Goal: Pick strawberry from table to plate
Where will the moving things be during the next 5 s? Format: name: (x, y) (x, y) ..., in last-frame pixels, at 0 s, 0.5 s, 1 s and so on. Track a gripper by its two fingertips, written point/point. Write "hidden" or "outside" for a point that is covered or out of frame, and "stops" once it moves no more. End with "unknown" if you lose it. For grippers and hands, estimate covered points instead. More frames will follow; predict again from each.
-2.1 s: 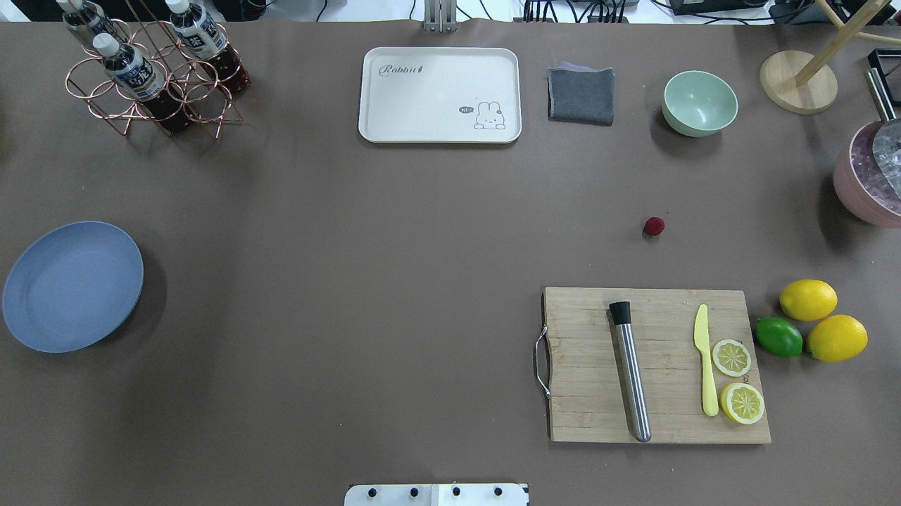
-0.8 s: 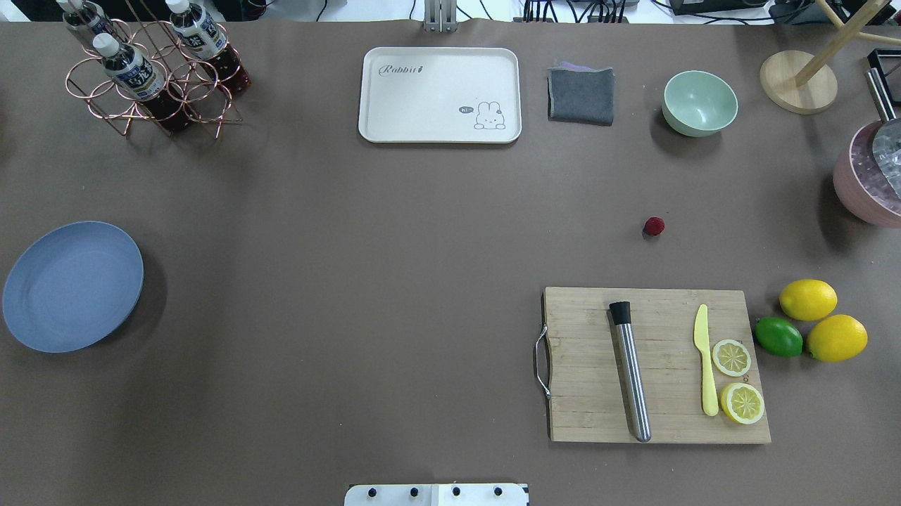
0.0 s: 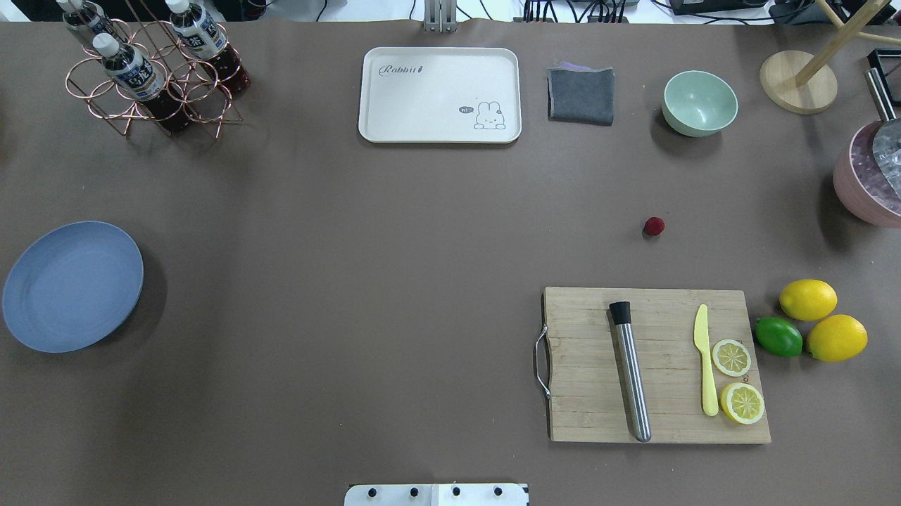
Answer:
blue plate: (73, 287) (73, 287) (73, 287) (73, 287) (73, 287) (73, 287) (73, 287) (74, 287) (91, 284) (138, 272) (245, 246)
robot's left gripper: outside outside outside outside outside outside/(13, 256) outside/(36, 265) (15, 262)/(45, 269) (41, 272)/(44, 272) (76, 255)/(78, 255) (179, 236)/(181, 235)
robot's right gripper: outside outside outside outside (854, 170)/outside (802, 175)/(857, 188) (774, 180)/(829, 193) (766, 181)/(820, 194) (757, 185)/(812, 196) (738, 195)/(791, 203) (687, 205)/(740, 213)

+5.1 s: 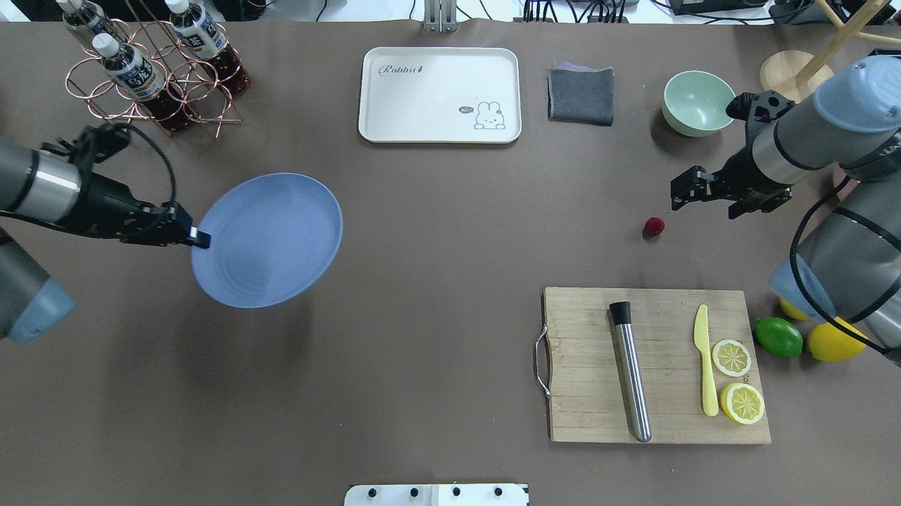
blue plate: (268, 240) (360, 254) (401, 269) (421, 301) (425, 317) (424, 323) stops
red strawberry: (653, 226) (653, 226) (653, 226) (653, 226) (653, 226) (653, 226) (649, 224) (622, 210) (594, 196) (529, 222) (475, 272)
robot's left gripper: (211, 242)/(212, 242) (303, 258)/(305, 257) (328, 268)/(331, 267) (355, 303)/(357, 303) (357, 314)/(360, 313) (347, 310)/(373, 307) (333, 304)/(380, 298) (333, 305)/(380, 298) (307, 271)/(355, 268) (225, 199)/(272, 212) (128, 153)/(174, 163)
robot's right gripper: (675, 206)/(727, 214) (652, 216)/(702, 222) (639, 219)/(688, 225) (635, 223)/(683, 229) (627, 232)/(672, 239) (638, 224)/(667, 229) (642, 218)/(658, 220) (634, 186)/(649, 189) (599, 177)/(615, 181) (515, 215)/(532, 220) (447, 285)/(464, 289)

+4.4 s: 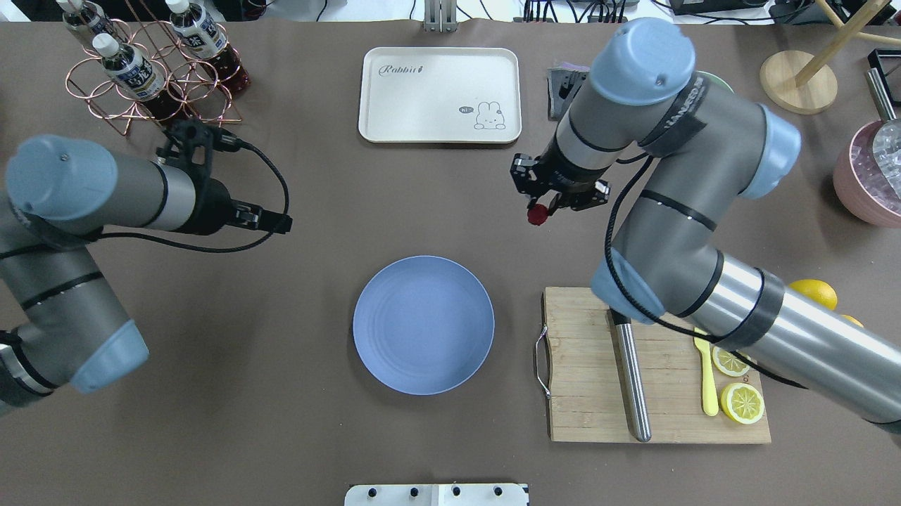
red strawberry: (538, 214) (485, 264) (435, 311) (430, 309) (427, 320) stops
robot's left gripper: (240, 211)/(287, 223) (144, 156)/(190, 164) (53, 160)/(98, 177) (9, 167)/(55, 186) (3, 166)/(50, 185) outside/(44, 180) outside outside outside outside outside
robot's right gripper: (531, 206)/(548, 211) (453, 275)/(470, 280) (428, 302)/(445, 306) (423, 300)/(439, 303) (416, 313)/(433, 317) (417, 288)/(467, 299) (578, 227)/(640, 229) (828, 186)/(892, 175) outside outside outside

